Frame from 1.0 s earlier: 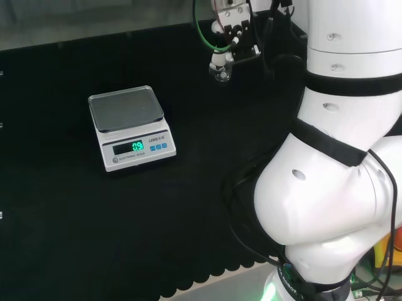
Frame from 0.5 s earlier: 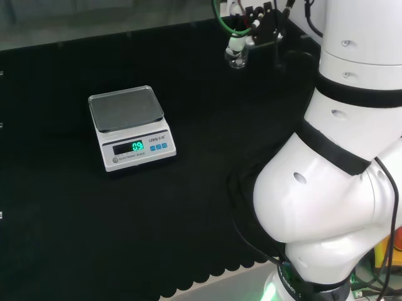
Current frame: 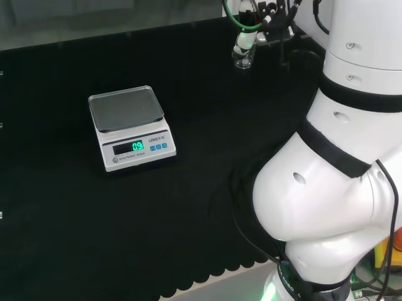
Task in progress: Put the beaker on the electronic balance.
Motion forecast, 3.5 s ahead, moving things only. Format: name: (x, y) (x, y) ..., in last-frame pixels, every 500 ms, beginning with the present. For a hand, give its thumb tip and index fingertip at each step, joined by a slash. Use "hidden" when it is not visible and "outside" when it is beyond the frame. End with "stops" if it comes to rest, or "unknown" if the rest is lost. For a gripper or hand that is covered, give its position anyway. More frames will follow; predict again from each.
clear glass beaker: (244, 53) (221, 56) (190, 57) (152, 58) (119, 68) (109, 84) (119, 92) (128, 100)
robot hand: (236, 55)/(252, 48) (213, 59)/(229, 50) (181, 59)/(197, 50) (142, 59)/(159, 51) (109, 69)/(126, 60) (99, 84)/(117, 75) (109, 92)/(126, 82) (119, 99)/(136, 90)

